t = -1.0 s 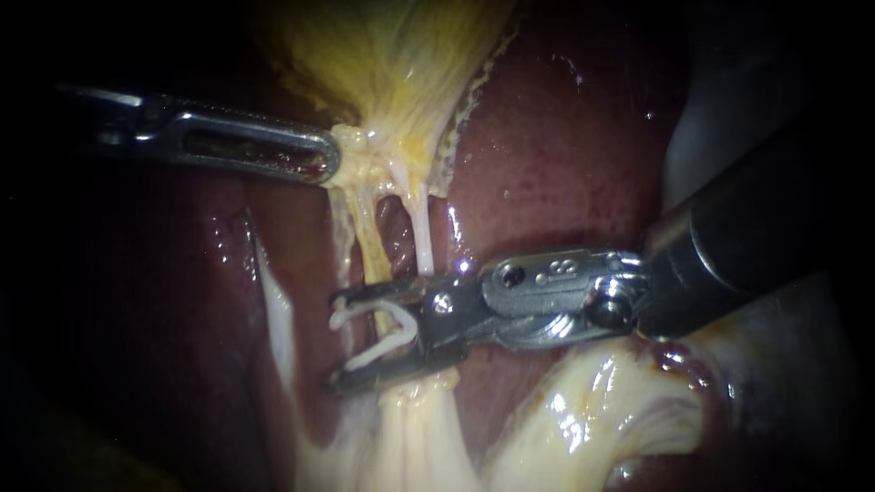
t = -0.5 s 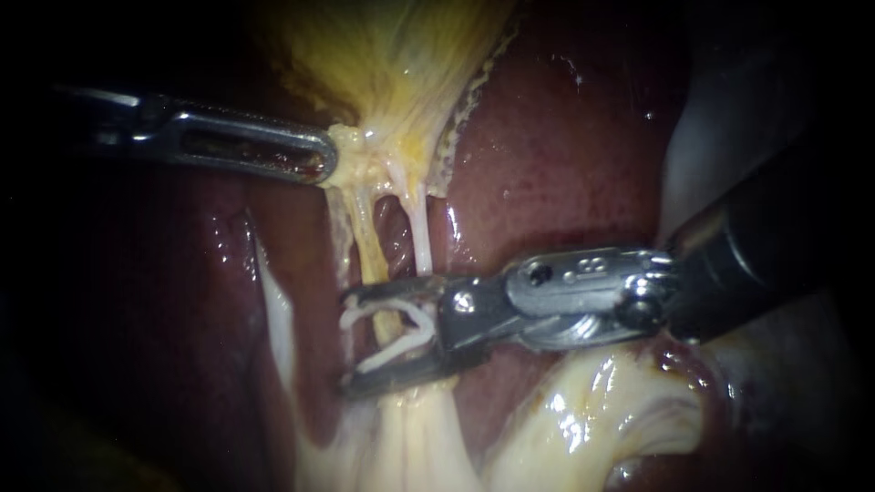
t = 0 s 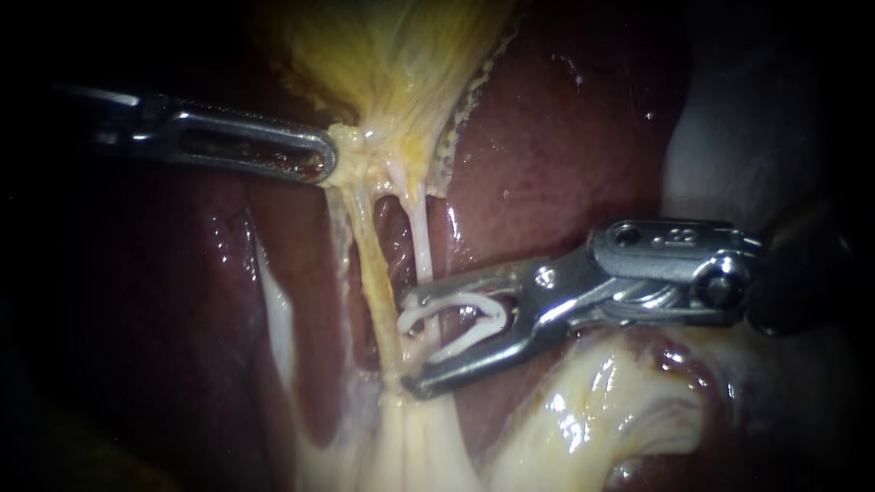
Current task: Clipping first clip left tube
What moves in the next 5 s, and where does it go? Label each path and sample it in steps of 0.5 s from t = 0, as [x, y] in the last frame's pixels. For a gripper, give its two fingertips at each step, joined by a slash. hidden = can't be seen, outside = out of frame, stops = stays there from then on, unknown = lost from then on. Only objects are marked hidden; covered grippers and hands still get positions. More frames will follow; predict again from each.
white surgical clip: [455, 325] [470, 301] [457, 292] [458, 291] [456, 301] [442, 306] [420, 307] [398, 308] [378, 343] [368, 372] [364, 369]
yellow tissue tube: [376, 283] [376, 280] [375, 279] [375, 279] [376, 281] [375, 281] [375, 281] [374, 280] [367, 291] [361, 302] [361, 299]
right gripper: [402, 298]/[406, 388] [420, 272]/[425, 353] [410, 267]/[416, 340] [410, 268]/[414, 339] [406, 276]/[409, 354] [392, 282]/[395, 360] [370, 286]/[374, 362] [349, 291]/[353, 363] [329, 322]/[338, 403] [313, 355]/[323, 419] [306, 362]/[308, 387]

